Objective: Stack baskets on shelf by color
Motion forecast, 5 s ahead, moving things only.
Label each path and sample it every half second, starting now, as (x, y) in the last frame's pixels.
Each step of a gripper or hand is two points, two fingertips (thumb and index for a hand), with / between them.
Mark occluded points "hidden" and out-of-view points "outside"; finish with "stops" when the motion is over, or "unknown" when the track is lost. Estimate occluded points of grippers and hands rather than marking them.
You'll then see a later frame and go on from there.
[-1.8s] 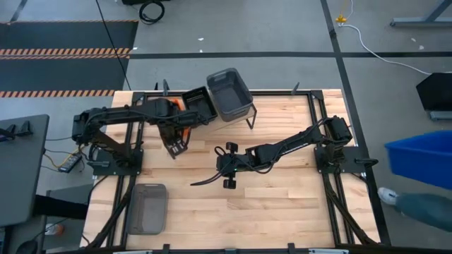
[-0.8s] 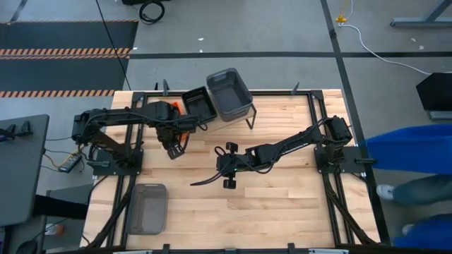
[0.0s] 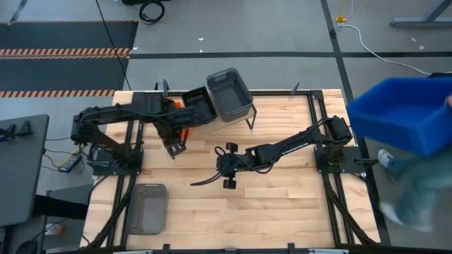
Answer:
translucent grey basket: (148, 209) (148, 209) (148, 209) (148, 209) (148, 209) (148, 209) (148, 209) (148, 209) (148, 209) (150, 205) (160, 184)
passerby's hand: (446, 101)/(448, 107) (414, 48)/(422, 43) (357, 11)/(362, 6) outside outside outside outside outside outside outside outside
robot's left gripper: (173, 138)/(175, 142) (180, 132)/(182, 136) (173, 166)/(174, 171) (162, 200)/(162, 205) (158, 222)/(159, 227) (159, 231)/(160, 236) (150, 236)/(152, 243) (143, 230)/(146, 241) (141, 226)/(143, 235) (146, 229)/(146, 234) (154, 224)/(154, 224)
robot's right gripper: (217, 170)/(218, 164) (217, 170)/(217, 164) (216, 170)/(216, 164) (214, 170)/(215, 164) (209, 181)/(208, 176) (209, 182)/(208, 176) (209, 183)/(209, 177) (211, 190)/(210, 184) stops

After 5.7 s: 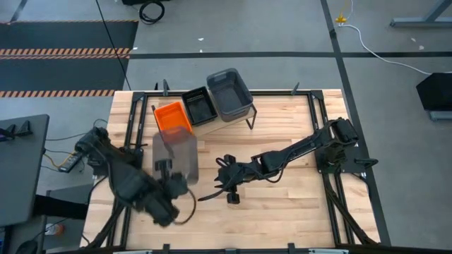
translucent grey basket: (175, 156) (182, 116) (197, 92) (213, 83) (222, 75) (230, 71) (225, 80) (227, 87) stops
robot's left gripper: (179, 187)/(179, 188) (186, 143)/(186, 143) (202, 121)/(202, 122) (224, 110)/(224, 111) (230, 105)/(230, 105) (239, 99)/(239, 100) (236, 100)/(236, 101) (235, 96)/(236, 102) (225, 87)/(227, 95) (197, 93)/(199, 101) (197, 110)/(198, 116)
robot's right gripper: (214, 187)/(214, 181) (221, 183)/(221, 177) (223, 193)/(223, 187) (222, 195)/(222, 188) (222, 195)/(222, 188) (221, 193)/(221, 186) (220, 191)/(220, 185) (218, 188)/(219, 182) (218, 185)/(218, 179) (215, 172)/(215, 165) (218, 143)/(219, 136)

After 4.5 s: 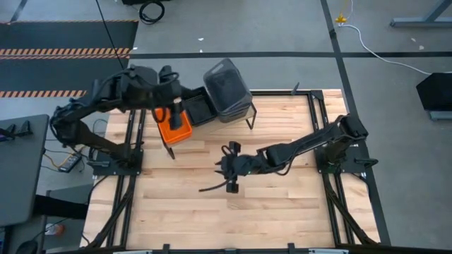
robot's left gripper: (197, 93)/(199, 101) (197, 110)/(198, 116) (197, 146)/(196, 153) (195, 152)/(195, 158) (193, 154)/(193, 161) (190, 155)/(191, 162) stops
robot's right gripper: (215, 172)/(215, 165) (218, 143)/(219, 136) (213, 134)/(215, 128) (209, 125)/(212, 118) (218, 117)/(220, 110) (232, 116)/(232, 109) (234, 110)/(233, 104) (229, 103)/(228, 95) (225, 105)/(224, 97) (240, 102)/(239, 94) (243, 103)/(242, 95)

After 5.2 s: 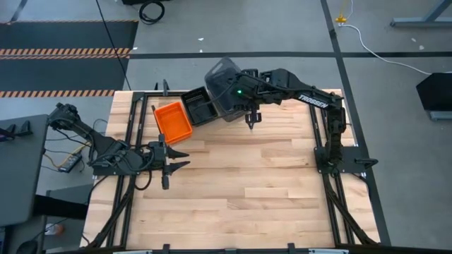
translucent grey basket: (228, 86) (230, 77) (227, 78) (227, 78) (227, 79) (230, 80) (232, 82) (230, 85) (230, 88) stops
robot's right gripper: (243, 102)/(242, 94) (239, 99)/(239, 98) (237, 100)/(237, 100) (238, 102)/(237, 101) (234, 103)/(234, 102) (237, 101)/(237, 100) (238, 102)/(238, 102) (239, 101)/(239, 100) (241, 100)/(241, 91) (252, 96)/(253, 86) (264, 105)/(265, 99)

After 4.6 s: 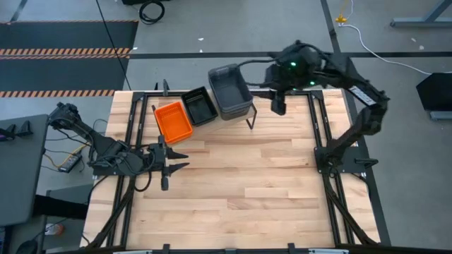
robot's left gripper: (189, 157)/(189, 163) (178, 153)/(179, 159) (166, 147)/(168, 153) (166, 150)/(166, 150) (187, 174)/(187, 174) (201, 166)/(201, 166) (203, 162)/(203, 162) (203, 160)/(203, 160) (202, 157)/(202, 158) (188, 155)/(188, 155) (171, 154)/(171, 154)
robot's right gripper: (257, 97)/(258, 88) (264, 108)/(265, 102) (273, 121)/(274, 116) (272, 131)/(273, 126) (279, 130)/(279, 124) (277, 135)/(276, 129) (273, 129)/(273, 123) (272, 127)/(272, 126) (275, 126)/(275, 126) (276, 125)/(276, 125) (277, 130)/(277, 130)

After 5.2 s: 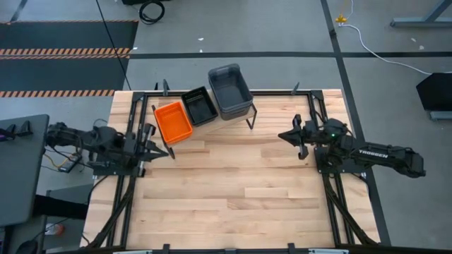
robot's left gripper: (168, 154)/(168, 155) (163, 144)/(163, 145) (170, 154)/(170, 154) (170, 158)/(170, 158) (171, 153)/(171, 153) (170, 151)/(170, 151) (171, 157)/(171, 157) (172, 162)/(171, 162) stops
robot's right gripper: (278, 134)/(278, 134) (277, 134)/(277, 134) (277, 135)/(277, 135) (278, 134)/(278, 134) (278, 132)/(278, 132) (276, 138)/(276, 138) (280, 139)/(280, 139) (281, 142)/(281, 141) (280, 142)/(280, 142) (278, 147)/(278, 146) (278, 147)/(278, 146)

